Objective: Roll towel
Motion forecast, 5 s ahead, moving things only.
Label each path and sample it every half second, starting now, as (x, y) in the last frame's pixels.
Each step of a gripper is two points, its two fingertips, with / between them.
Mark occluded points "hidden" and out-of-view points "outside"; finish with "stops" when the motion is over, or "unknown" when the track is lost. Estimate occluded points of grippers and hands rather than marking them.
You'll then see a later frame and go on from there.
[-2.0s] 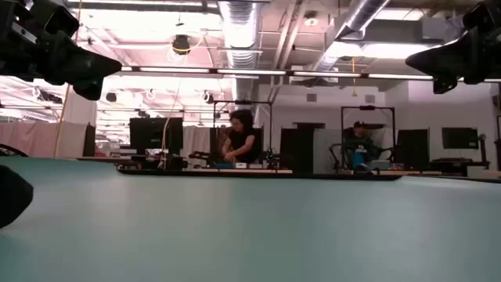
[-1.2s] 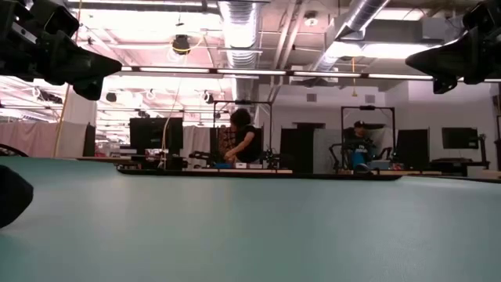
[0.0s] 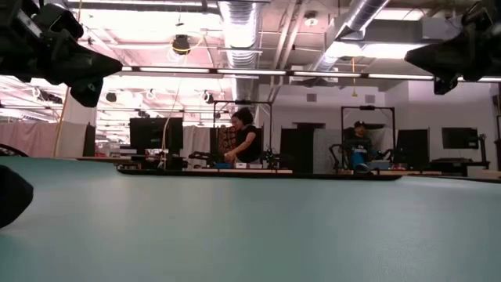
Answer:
black towel: (11, 196) (11, 196) (11, 196) (11, 196) (11, 196) (11, 196) (13, 191) (48, 157) (188, 131) (275, 114) (261, 116)
robot's left gripper: (121, 65)/(121, 65) (121, 47)/(117, 41) (47, 101)/(45, 101) outside outside outside outside (130, 89)/(130, 89) outside outside (250, 8)/(250, 8)
robot's right gripper: (407, 55)/(405, 58) (408, 43)/(406, 46) (409, 55)/(405, 60) (415, 55)/(406, 65) (416, 52)/(406, 64) (417, 52)/(406, 64) (417, 51)/(406, 63) (415, 46)/(404, 59) (402, 45)/(393, 59) (367, 93)/(364, 97) (349, 139)/(346, 138)

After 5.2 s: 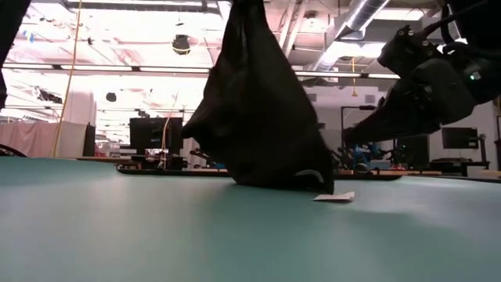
black towel: (255, 118) (245, 116) (244, 116) (249, 117) (258, 88) (257, 88) (247, 87) (234, 84) (230, 92) (238, 115) (243, 133)
robot's left gripper: (249, 15)/(249, 15) (249, 18)/(249, 18) (249, 18)/(249, 18) (251, 13)/(251, 13) outside outside (201, 7)/(201, 7) outside outside (143, 33)/(143, 33) (147, 84)/(147, 84)
robot's right gripper: (342, 140)/(342, 141) (294, 164)/(298, 158) (285, 171)/(292, 160) (301, 182)/(302, 181) (342, 34)/(343, 34) outside (374, 10)/(374, 10) outside outside (342, 20)/(342, 20) (342, 68)/(343, 68)

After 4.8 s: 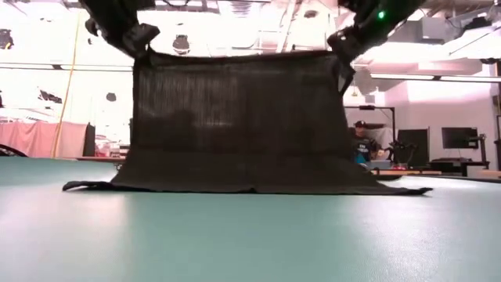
black towel: (243, 129) (243, 140) (243, 150) (257, 167) (255, 179) (255, 179) (256, 179) (258, 179) (258, 179) (257, 179) (252, 179)
robot's left gripper: (146, 70)/(146, 70) (142, 100)/(142, 100) (145, 120)/(145, 120) (145, 132)/(146, 132) (152, 121)/(153, 122) (141, 153)/(142, 155) (146, 162)/(148, 164) (150, 179)/(151, 181) (153, 177)/(153, 177) (156, 169)/(156, 169) (129, 174)/(129, 174)
robot's right gripper: (342, 56)/(342, 56) (346, 87)/(346, 87) (352, 98)/(352, 98) (366, 114)/(367, 114) (382, 112)/(382, 113) (382, 111)/(382, 112) (382, 111)/(381, 112) (382, 110)/(381, 111) (379, 109)/(378, 110) (375, 107)/(375, 107) (362, 152)/(362, 148)

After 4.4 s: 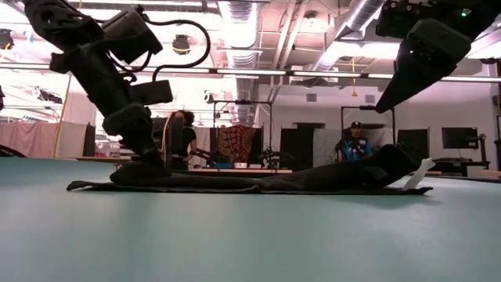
black towel: (258, 179) (253, 179) (249, 179) (246, 179) (244, 180) stops
robot's left gripper: (162, 166)/(162, 166) (131, 175)/(131, 175) (141, 145)/(141, 145) (122, 143)/(122, 143) (113, 145)/(113, 145) (101, 148)/(101, 148) (84, 159)/(73, 160) (124, 111)/(126, 111) (100, 149)/(110, 148) (99, 157)/(111, 157) (106, 164)/(120, 163)
robot's right gripper: (376, 108)/(377, 108) (364, 140)/(365, 137) (366, 139)/(364, 135) (384, 151)/(380, 145) (391, 158)/(387, 151) (391, 157)/(389, 153) (385, 157)/(383, 153) (357, 115)/(357, 112) (354, 129)/(353, 125) (356, 145)/(355, 140) (356, 145)/(355, 140)

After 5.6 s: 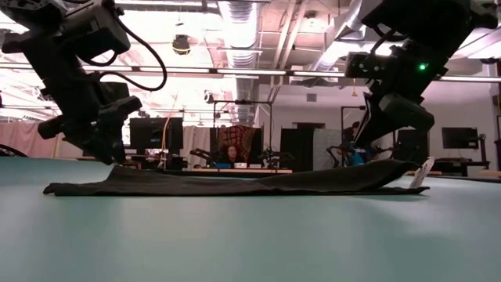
black towel: (242, 183) (242, 183) (242, 183) (242, 183) (241, 183) (235, 182) (220, 179) stops
robot's left gripper: (113, 162)/(124, 160) (113, 163)/(123, 161) (113, 169)/(124, 168) (115, 176)/(126, 174) (122, 173)/(122, 173) (125, 156)/(125, 156) (122, 138)/(122, 138) stops
robot's right gripper: (356, 145)/(355, 140) (356, 145)/(355, 140) (357, 146)/(355, 141) (358, 147)/(357, 142) (357, 147)/(356, 142) (358, 147)/(356, 143) (359, 148)/(358, 143) (359, 150)/(357, 146) (394, 156)/(382, 147) (396, 165)/(379, 151) (392, 170)/(381, 158)

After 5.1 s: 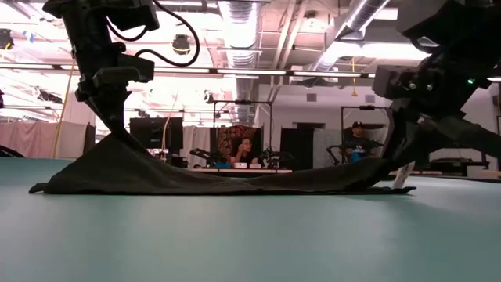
black towel: (217, 179) (217, 178) (214, 179) (215, 179) (215, 179) (216, 179) (217, 179) (218, 179) (223, 173) (230, 164) (235, 158)
robot's left gripper: (122, 137)/(122, 137) (122, 137)/(122, 137) (120, 138)/(120, 138) (121, 137)/(121, 137) (122, 137)/(122, 137) (125, 136)/(125, 136) (127, 136)/(127, 136) (127, 136)/(127, 136) (132, 133)/(132, 133) (128, 132)/(128, 132) (153, 94)/(153, 94)
robot's right gripper: (390, 168)/(382, 160) (371, 150)/(370, 149) (378, 189)/(368, 181) (361, 137)/(357, 131) (327, 162)/(325, 159) (334, 186)/(331, 184) (329, 168)/(327, 167) (335, 190)/(332, 189) (339, 190)/(339, 190) (338, 160)/(338, 160) (338, 110)/(338, 110)

